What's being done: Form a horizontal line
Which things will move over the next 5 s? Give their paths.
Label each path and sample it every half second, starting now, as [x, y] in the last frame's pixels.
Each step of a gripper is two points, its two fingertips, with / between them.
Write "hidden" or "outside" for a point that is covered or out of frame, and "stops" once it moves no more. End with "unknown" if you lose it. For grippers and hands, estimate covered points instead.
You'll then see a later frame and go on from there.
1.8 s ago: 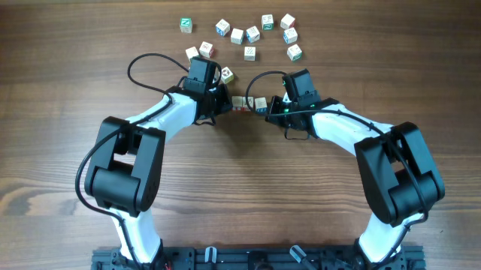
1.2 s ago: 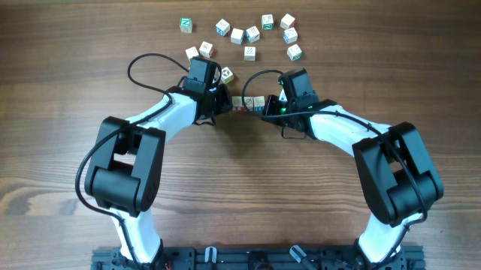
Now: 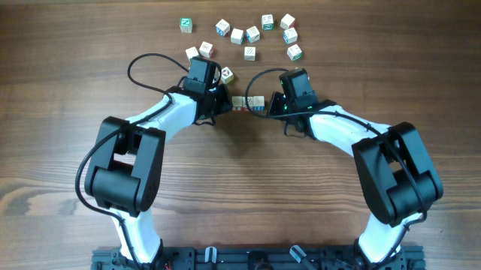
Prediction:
robot's right gripper: [276, 104]/[276, 104] [265, 87]/[265, 87] [263, 91]/[263, 92] [262, 91]/[262, 91] [260, 90]/[260, 90] [262, 86]/[262, 87] [261, 89]/[261, 89] [260, 91]/[261, 91] [259, 92]/[259, 92] [259, 88]/[259, 88] [277, 101]/[277, 101]

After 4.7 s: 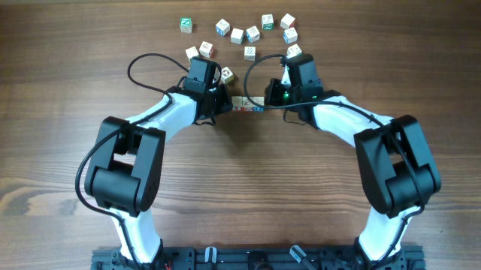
robot's right gripper: [268, 91]/[268, 91] [273, 104]/[273, 104] [269, 104]/[269, 104] [267, 104]/[267, 104] [267, 104]/[267, 104] [266, 103]/[266, 103] [266, 105]/[266, 105] [266, 105]/[266, 105] [271, 105]/[271, 106] [268, 103]/[268, 103] [267, 103]/[267, 103]

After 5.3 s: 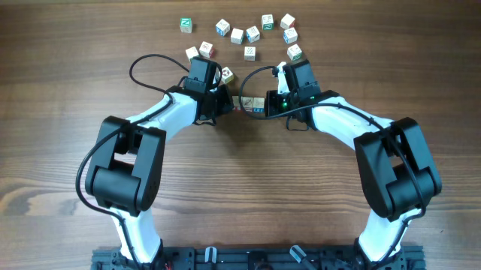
robot's left gripper: [229, 105]/[229, 105] [229, 106]/[229, 106] [229, 107]/[229, 107] [229, 107]/[229, 107] [227, 109]/[227, 109] [209, 117]/[210, 117] [184, 113]/[184, 113] [149, 113]/[151, 112] [125, 130]/[129, 128] [89, 149]/[98, 145] [66, 180]/[83, 169]
robot's right gripper: [267, 103]/[267, 103] [266, 103]/[266, 103] [266, 102]/[266, 102] [271, 106]/[271, 106] [276, 104]/[276, 104] [292, 106]/[292, 106] [322, 83]/[322, 83] [337, 85]/[337, 85] [346, 82]/[347, 82] [371, 80]/[372, 80] [379, 95]/[407, 101]

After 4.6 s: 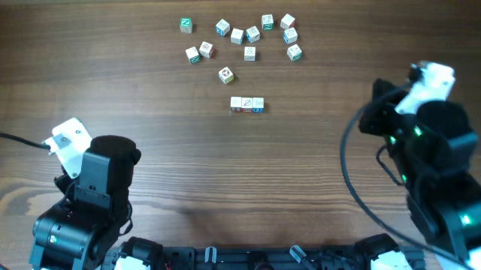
robot's left gripper: [79, 156]/[90, 150] [60, 191]/[87, 173] [57, 210]/[102, 179] [57, 210]/[102, 179] [57, 210]/[102, 178] [57, 210]/[102, 178] [58, 210]/[103, 179] [58, 210]/[103, 179] [58, 210]/[103, 179] [58, 210]/[103, 179] [65, 193]/[107, 160]
robot's right gripper: [379, 82]/[383, 83] [373, 95]/[412, 104] [366, 109]/[414, 120] [365, 109]/[413, 120] [376, 116]/[424, 127] [415, 154]/[461, 168] [417, 126]/[440, 135] [394, 129]/[413, 147] [364, 133]/[401, 139] stops

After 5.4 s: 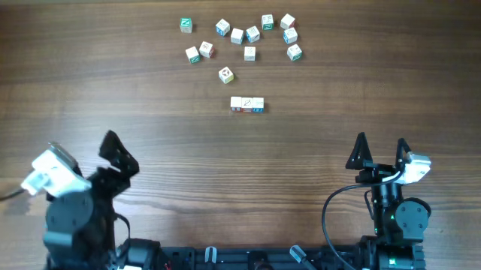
robot's left gripper: [75, 160]/[113, 133] [101, 151]/[137, 138] [128, 145]/[164, 140] [130, 145]/[167, 141] stops
robot's right gripper: [362, 134]/[400, 139] [362, 134]/[400, 139] [362, 134]/[400, 139] [362, 134]/[400, 139] [362, 134]/[400, 139] [362, 134]/[400, 139] [355, 136]/[398, 136] [347, 138]/[389, 135] stops

